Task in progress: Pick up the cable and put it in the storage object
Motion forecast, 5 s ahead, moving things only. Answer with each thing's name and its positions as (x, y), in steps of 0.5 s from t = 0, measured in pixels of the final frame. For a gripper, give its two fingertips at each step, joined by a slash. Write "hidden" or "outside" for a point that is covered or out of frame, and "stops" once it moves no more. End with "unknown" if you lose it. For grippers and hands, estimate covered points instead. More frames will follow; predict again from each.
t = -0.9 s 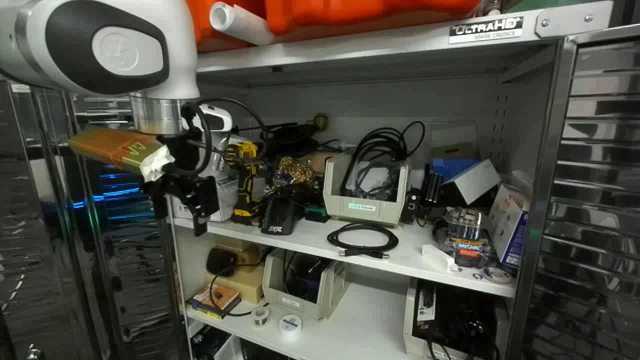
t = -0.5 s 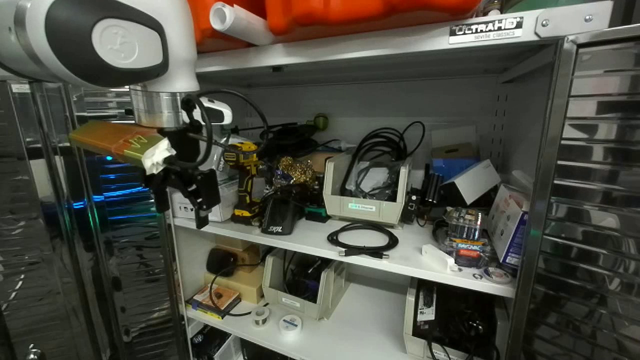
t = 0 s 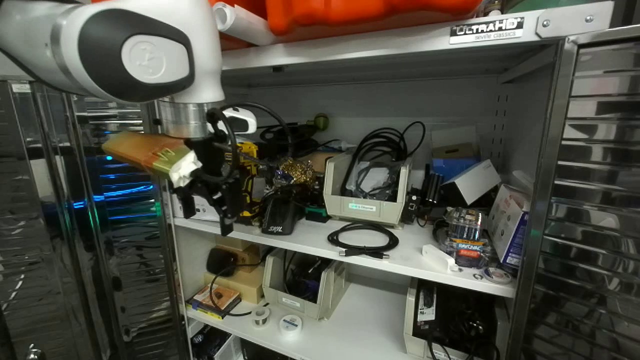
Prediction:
coiled black cable: (363, 240) (363, 240) (363, 240) (363, 240) (357, 239) (349, 238) (331, 236) (326, 221) (352, 191) (359, 192) (366, 193)
gripper: (226, 232)/(191, 217) (297, 253)/(266, 233) (348, 249)/(321, 228) (375, 254)/(351, 234) (372, 264)/(352, 244) (360, 256)/(352, 248) (341, 251)/(337, 247) (335, 235)/(331, 232) (364, 205)/(360, 202) (392, 171)/(388, 167) (396, 169)/(392, 164)

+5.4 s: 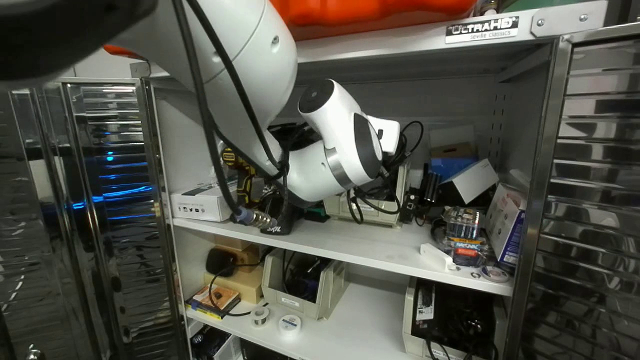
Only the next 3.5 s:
coiled black cable: (372, 194) (375, 188) (378, 182) (373, 179) (369, 176) stops
gripper: (387, 172)/(384, 167) (371, 167)/(368, 163) (383, 176)/(370, 163) (377, 177)/(357, 158) (364, 192)/(344, 173) (326, 220)/(305, 200) (267, 234)/(248, 208) (225, 241)/(200, 210)

